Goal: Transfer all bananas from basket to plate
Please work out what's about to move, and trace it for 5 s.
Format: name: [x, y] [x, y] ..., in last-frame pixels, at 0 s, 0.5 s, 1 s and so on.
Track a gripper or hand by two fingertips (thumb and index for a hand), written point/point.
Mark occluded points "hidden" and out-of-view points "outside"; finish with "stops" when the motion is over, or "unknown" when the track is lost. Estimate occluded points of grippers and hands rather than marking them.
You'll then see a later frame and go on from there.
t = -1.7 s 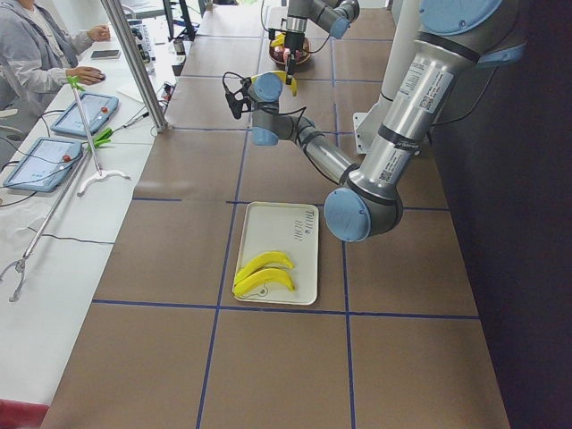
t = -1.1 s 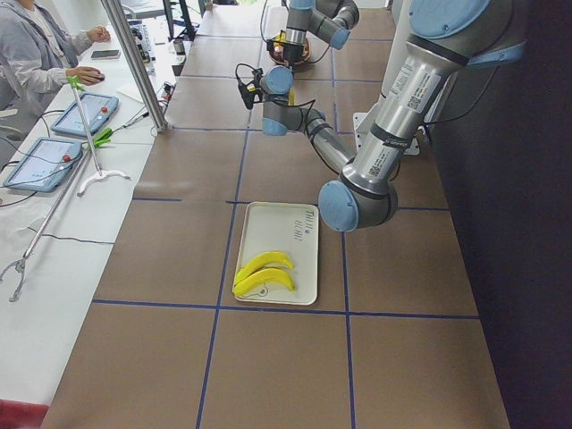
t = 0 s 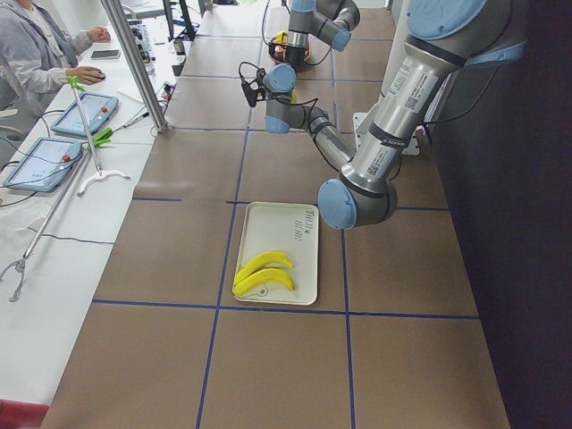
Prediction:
yellow banana: [274, 90] [274, 91] [274, 92] hidden hidden hidden [267, 235] [267, 238] [267, 242] stops
robot's left gripper: [265, 96]/[260, 85] [263, 97]/[260, 89] [263, 97]/[260, 89] [263, 111]/[260, 103] [256, 155]/[252, 148] [266, 207]/[261, 200] [267, 237]/[262, 230] [260, 248]/[256, 241] [259, 250]/[251, 236] [258, 236]/[249, 213] [256, 207]/[249, 183]
robot's right gripper: [288, 99]/[288, 97] [288, 99]/[288, 97] [288, 93]/[287, 91] [285, 81]/[286, 78] [279, 67]/[279, 63] [278, 51]/[277, 46] [279, 48]/[277, 43] [280, 48]/[277, 43] [280, 48]/[277, 43] [280, 44]/[278, 39] [289, 35]/[285, 30]

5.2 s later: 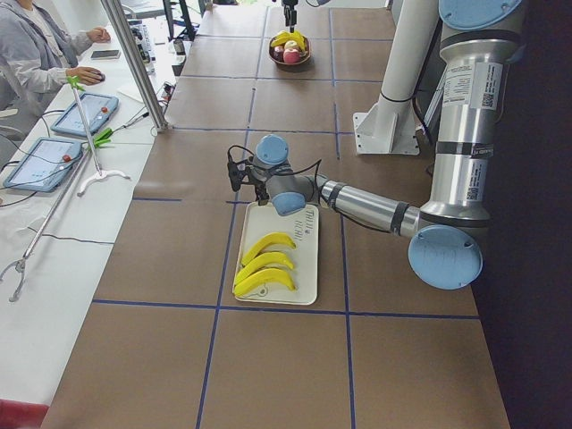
smartphone: [105, 55] [105, 55] [105, 55] [105, 55] [105, 55] [105, 55] [105, 55] [105, 55] [105, 55] [100, 48] [90, 34]
hand on the left: [95, 71]/[105, 75] [95, 71]/[105, 75] [95, 71]/[105, 75] [95, 71]/[105, 75] [95, 71]/[105, 75] [95, 71]/[105, 75] [94, 70]/[104, 74] [93, 70]/[102, 73] [91, 68]/[100, 70] [89, 65]/[98, 68] [88, 64]/[97, 66]
hand on the right: [105, 34]/[111, 38] [105, 34]/[111, 38] [105, 34]/[111, 38] [105, 34]/[111, 38] [105, 34]/[111, 38] [105, 34]/[111, 38] [103, 35]/[109, 39] [99, 35]/[105, 39] [95, 47]/[106, 45] [90, 48]/[103, 44] [85, 34]/[95, 35]
robot's right gripper: [293, 32]/[289, 26] [296, 29]/[292, 21] [294, 36]/[289, 26] [293, 38]/[285, 28] [283, 38]/[276, 27] [282, 37]/[275, 26] [284, 43]/[277, 31] [285, 44]/[279, 33] [288, 45]/[282, 35] stops

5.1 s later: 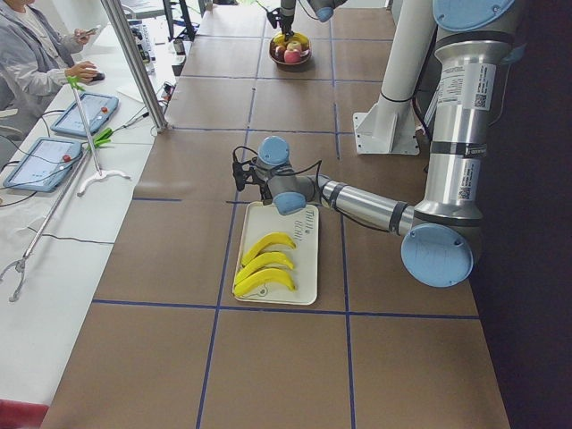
yellow banana: [290, 38] [291, 35] [288, 45] [283, 56] [284, 70] [289, 86] [292, 97] stops
hand on the left: [88, 63]/[97, 66] [81, 56]/[89, 59] [79, 45]/[88, 47] [77, 33]/[87, 35] [77, 28]/[86, 31] stops
robot's left gripper: [264, 199]/[259, 176] [264, 198]/[259, 174] [260, 181]/[257, 157] [260, 145]/[260, 122] [265, 121]/[268, 97] [265, 108]/[265, 84] [264, 106]/[262, 83] [264, 106]/[261, 83] [264, 106]/[261, 83] [265, 110]/[263, 88] [268, 108]/[266, 87]
robot's right gripper: [287, 40]/[285, 36] [288, 36]/[285, 32] [283, 42]/[280, 38] [276, 55]/[274, 52] [278, 74]/[275, 72] [282, 91]/[280, 90] [288, 98]/[286, 97] stops

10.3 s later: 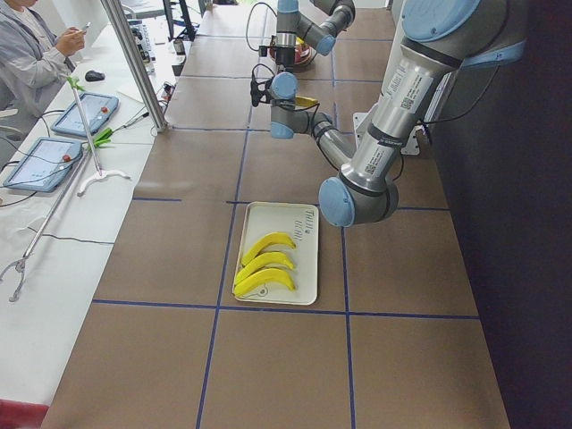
yellow banana: [295, 101] [286, 122] [277, 143] [272, 155] hidden hidden hidden [265, 206] [262, 206] stops
smartphone: [82, 30] [93, 32] [103, 35] [110, 37] stops
hand on the left: [76, 30]/[84, 34] [79, 40]/[86, 44] [82, 51]/[89, 54] [83, 57]/[90, 60] [83, 57]/[90, 60] [83, 57]/[90, 60] [80, 58]/[86, 61] [77, 58]/[83, 62] [75, 61]/[80, 65] [73, 64]/[78, 67] [53, 48]/[58, 52]
hand on the right: [78, 31]/[85, 33] [89, 32]/[96, 32] [100, 33]/[107, 32] [105, 35]/[114, 32] [105, 37]/[114, 34] [102, 39]/[111, 36] [86, 49]/[94, 49] [70, 59]/[77, 61] outside outside outside
robot's left gripper: [274, 105]/[273, 96] [271, 120]/[270, 111] [254, 156]/[251, 148] [243, 180]/[239, 171] [243, 209]/[239, 200] [238, 227]/[234, 218] [240, 228]/[237, 218] [248, 234]/[242, 210] [244, 240]/[241, 214] [237, 261]/[241, 233] [230, 279]/[240, 252]
robot's right gripper: [286, 94]/[281, 92] [289, 82]/[284, 81] [283, 77]/[281, 74] [277, 62]/[274, 59] [278, 46]/[273, 42] [278, 38]/[273, 34] [279, 38]/[274, 34] [279, 38]/[274, 33] [277, 33]/[272, 29] [276, 20]/[270, 14] [277, 10]/[270, 4]

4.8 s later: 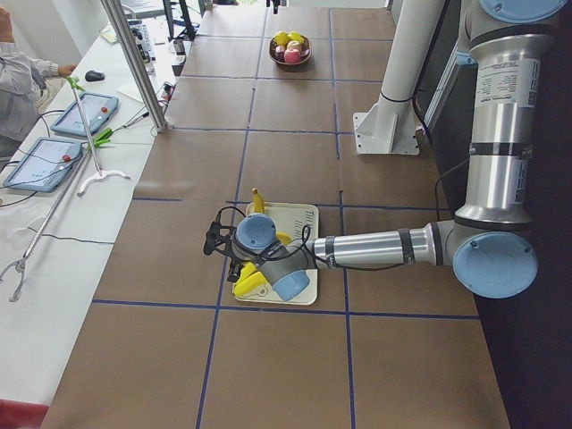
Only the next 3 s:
hand on the left: [71, 65]/[76, 68] [25, 22]/[30, 27] [17, 19]/[23, 25] [36, 43]/[42, 49] [55, 68]/[61, 72] [59, 78]/[64, 85] [50, 75]/[55, 85]
robot's left gripper: [233, 273]/[240, 246] [228, 282]/[240, 256] [236, 292]/[248, 263] [251, 292]/[259, 261] [264, 303]/[270, 271] stops
robot's right gripper: [276, 13]/[270, 7] [277, 8]/[270, 1] [279, 3]/outside outside [296, 1]/outside stops

